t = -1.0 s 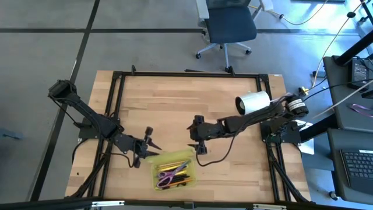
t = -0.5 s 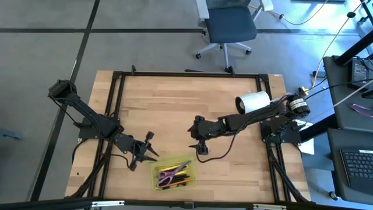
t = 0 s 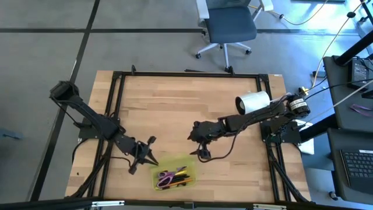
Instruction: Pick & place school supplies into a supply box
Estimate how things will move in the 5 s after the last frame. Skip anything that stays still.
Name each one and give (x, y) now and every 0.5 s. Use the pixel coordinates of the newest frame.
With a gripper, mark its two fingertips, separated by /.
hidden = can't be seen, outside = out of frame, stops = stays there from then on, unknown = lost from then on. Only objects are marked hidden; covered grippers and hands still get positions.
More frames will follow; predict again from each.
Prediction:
translucent yellow-green supply box: (173, 172) (173, 172) (175, 173) (177, 170) (179, 162) stops
robot's left gripper: (158, 164)/(158, 165) (162, 172)/(162, 172) (166, 183)/(166, 183) (165, 174)/(165, 174) (166, 164)/(166, 164) (167, 167)/(167, 167) (168, 168)/(168, 168) (163, 156)/(163, 156) (153, 128)/(153, 128) (150, 119)/(149, 119) (146, 111)/(146, 111)
robot's right gripper: (191, 154)/(188, 140) (193, 165)/(188, 150) (190, 173)/(186, 157) (187, 176)/(185, 160) (186, 172)/(185, 156) (186, 172)/(185, 156) (187, 173)/(185, 156) (206, 167)/(202, 151) (222, 150)/(217, 136) (230, 142)/(224, 129) (232, 136)/(229, 122)

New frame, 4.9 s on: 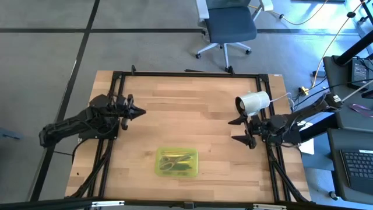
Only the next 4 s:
robot's left gripper: (147, 112)/(147, 113) (145, 104)/(145, 104) stops
robot's right gripper: (231, 138)/(227, 124) (238, 133)/(234, 119) (237, 130)/(235, 116) (235, 121)/(237, 108) stops

